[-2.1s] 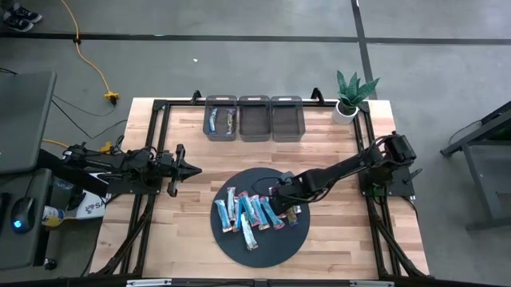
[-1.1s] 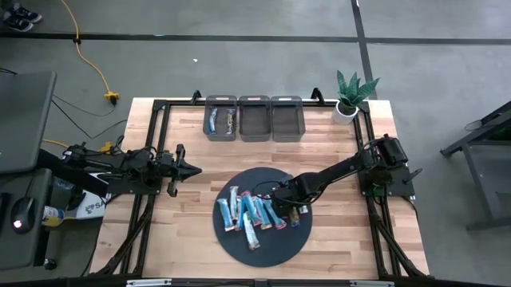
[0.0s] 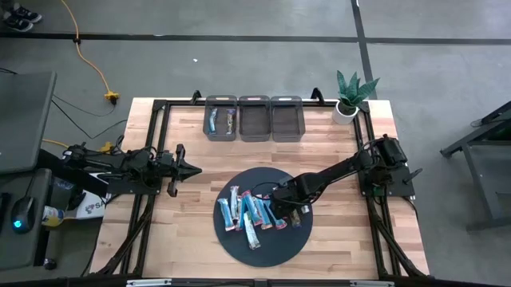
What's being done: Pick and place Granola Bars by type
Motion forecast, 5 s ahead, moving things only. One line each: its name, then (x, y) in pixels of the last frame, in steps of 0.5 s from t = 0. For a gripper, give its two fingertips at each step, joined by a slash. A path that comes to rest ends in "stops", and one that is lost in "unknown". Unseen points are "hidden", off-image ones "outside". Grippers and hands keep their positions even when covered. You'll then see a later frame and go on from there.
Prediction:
blue granola bar: (291, 212) (286, 212) (274, 200) (253, 169) (233, 128) (227, 104) (223, 106) (219, 107) (219, 110) stops
right gripper: (286, 213)/(293, 210) (281, 212)/(288, 210) (269, 202)/(276, 199) (249, 173)/(255, 171) (232, 134)/(236, 131) (224, 109)/(228, 106) (220, 109)/(224, 105) (216, 109)/(220, 105) stops

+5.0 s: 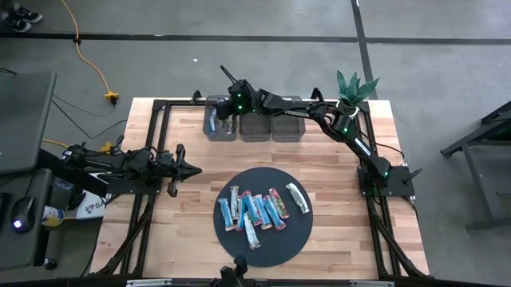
right gripper: (216, 113)/(220, 108) (216, 114)/(219, 108) (217, 116)/(216, 108) (218, 121)/(209, 108) (222, 121)/(208, 106) (229, 137)/(213, 124) (236, 170)/(234, 161) (244, 203)/(257, 197) (263, 210)/(276, 203) (279, 206)/(292, 199) (290, 201)/(303, 194)

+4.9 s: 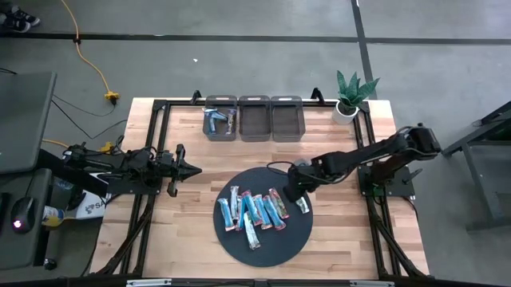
silver granola bar: (298, 198) (298, 198) (298, 198) (297, 198) (297, 199) (298, 198) (297, 197) (286, 191) (275, 186) (266, 165) (257, 141)
right gripper: (290, 201)/(303, 194) (291, 203)/(304, 195) (291, 203)/(304, 195) (290, 205)/(303, 196) (289, 206)/(302, 197) (291, 204)/(302, 198) (292, 200)/(298, 197) (282, 192)/(285, 189) (272, 184)/(272, 180) (263, 163)/(263, 159) (254, 138)/(254, 135)

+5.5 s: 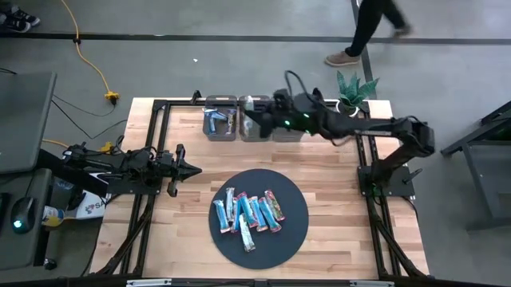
silver granola bar: (248, 116) (246, 108) (253, 105) (262, 116) stops
right gripper: (245, 114)/(245, 111) (243, 105)/(244, 101) (250, 102)/(252, 98) (256, 112)/(263, 109) (255, 114)/(263, 111) (255, 116)/(266, 112) (257, 113)/(269, 108) (256, 120)/(270, 120) (256, 135)/(272, 136) (259, 163)/(274, 161) (261, 191)/(276, 185)

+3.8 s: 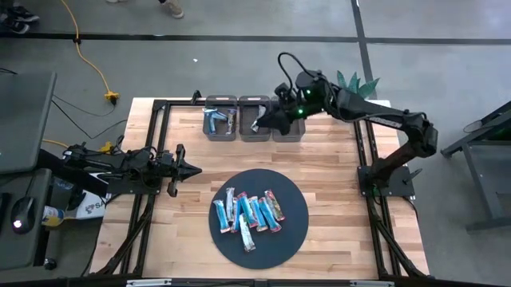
red patterned granola bar: (274, 206) (274, 206) (274, 206) (274, 206) (274, 206) (274, 206) (274, 206) (274, 206) (272, 206) (263, 200) (247, 185)
right gripper: (255, 124)/(271, 127) (258, 152)/(273, 151) (260, 180)/(275, 175) (263, 207)/(277, 199) (262, 206)/(276, 199) (263, 206)/(277, 199) (264, 207)/(278, 200) (266, 208)/(278, 201) (267, 206)/(274, 202) (257, 200)/(264, 196) (242, 184)/(249, 180)

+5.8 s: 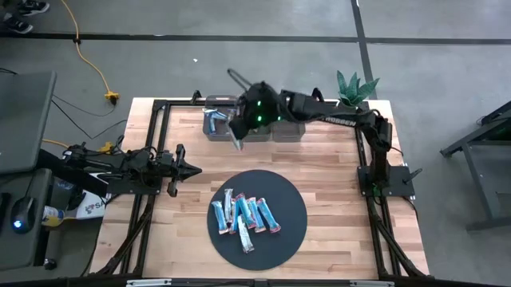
red patterned granola bar: (234, 132) (256, 110) (286, 100) (287, 109) (288, 118) (287, 117) (287, 117) (287, 117) hidden (287, 117) (287, 117)
right gripper: (231, 132)/(237, 129) (252, 107)/(259, 104) (280, 98)/(287, 96) (282, 106)/(289, 104) (283, 115)/(291, 113) (280, 115)/(292, 113) (277, 109)/(293, 107) (274, 112)/(289, 112) (262, 134)/(277, 141) (258, 165)/(275, 175) (256, 196)/(272, 205)

